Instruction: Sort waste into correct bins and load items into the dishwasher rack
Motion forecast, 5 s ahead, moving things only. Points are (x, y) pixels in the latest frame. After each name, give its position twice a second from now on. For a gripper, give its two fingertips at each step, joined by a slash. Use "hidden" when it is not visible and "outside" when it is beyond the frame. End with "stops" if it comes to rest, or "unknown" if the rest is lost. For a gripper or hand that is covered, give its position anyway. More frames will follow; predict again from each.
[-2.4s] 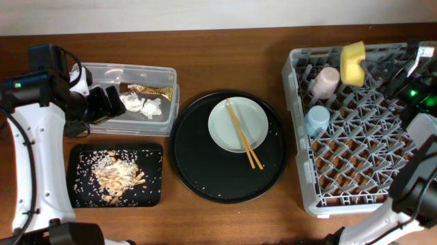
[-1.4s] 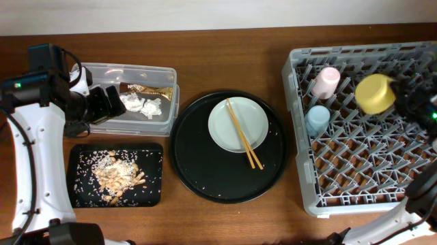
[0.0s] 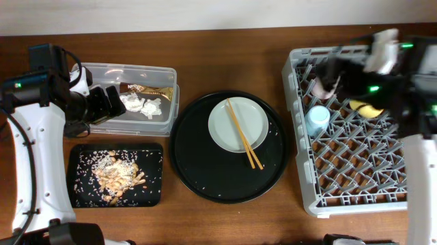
wooden chopstick: (240, 133) (240, 133) (240, 133) (240, 133) (240, 133) (240, 133) (242, 134) (271, 133) (316, 130) (343, 130) (344, 134)
robot's right gripper: (315, 71)/(345, 79) (252, 119)/(272, 114) (240, 121)/(249, 119) (231, 118)/(239, 115) (234, 114)/(240, 112) (233, 117)/(239, 116) (236, 120)/(238, 119) (236, 121)/(237, 120) (282, 106)/(282, 106) (347, 105)/(347, 105) (355, 107)/(355, 107)

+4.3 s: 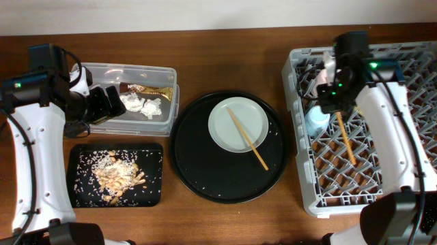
wooden chopstick: (343, 129) (343, 132) (344, 136) (340, 139) stops
wooden chopstick: (247, 138) (247, 138) (247, 138) (247, 138) (247, 138) (247, 138) (247, 138) (247, 138) (247, 138) (271, 125) (294, 111)
robot's right gripper: (333, 103)/(334, 103) (359, 110)/(359, 110) (346, 108)/(359, 106) (298, 111)/(313, 114) (232, 128)/(247, 122) (237, 131)/(247, 127) (239, 139)/(247, 136) (242, 139)/(246, 137) (243, 139)/(247, 138) (246, 141)/(247, 140) (251, 115)/(251, 115)

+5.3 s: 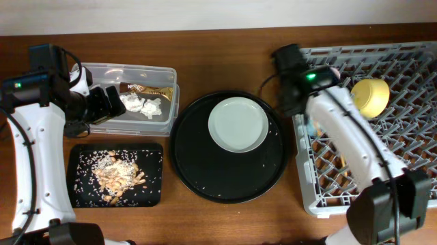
wooden chopstick: (309, 103) (337, 105) (350, 108) (347, 119) (345, 125) (345, 125) (345, 125) (345, 125) (345, 125) (345, 125) hidden
pale grey plate: (238, 125) (238, 125) (238, 125) (238, 125) (238, 125) (238, 125) (238, 125) (238, 125) (241, 123) (244, 121) (313, 107)
robot's right gripper: (306, 99)/(307, 98) (347, 105)/(348, 105) (346, 111)/(346, 111) (343, 113)/(353, 112) (309, 118)/(322, 122) (269, 120)/(286, 123) (206, 139)/(218, 134) (207, 138)/(214, 135) (211, 137)/(214, 136) (220, 136)/(220, 135) (293, 103)/(293, 103)

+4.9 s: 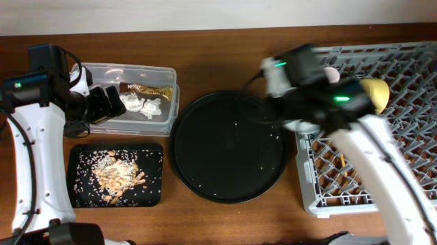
pale grey plate: (302, 106) (354, 108) (343, 112) (346, 114) stops
robot's right gripper: (269, 107)/(269, 107) (345, 105)/(345, 105) (339, 106)/(339, 106) (354, 104)/(364, 106) (363, 73)/(381, 83) (281, 66)/(317, 66) (277, 66)/(314, 68) (269, 73)/(310, 68) (377, 162)/(434, 148) (337, 148)/(380, 145) (308, 143)/(343, 142)

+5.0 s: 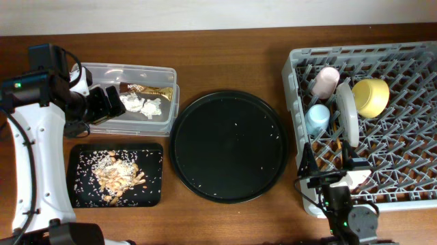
robot's left gripper: (91, 126)/(125, 109) (91, 126)/(125, 109) (91, 126)/(125, 109) (91, 126)/(125, 109) (91, 126)/(125, 109) (94, 138)/(136, 129) (113, 155)/(150, 155) (121, 150)/(156, 153) (120, 153)/(156, 157) (108, 155)/(145, 155) (108, 155)/(145, 155)
robot's right gripper: (308, 143)/(343, 142) (301, 151)/(337, 146) (309, 149)/(345, 147) stops

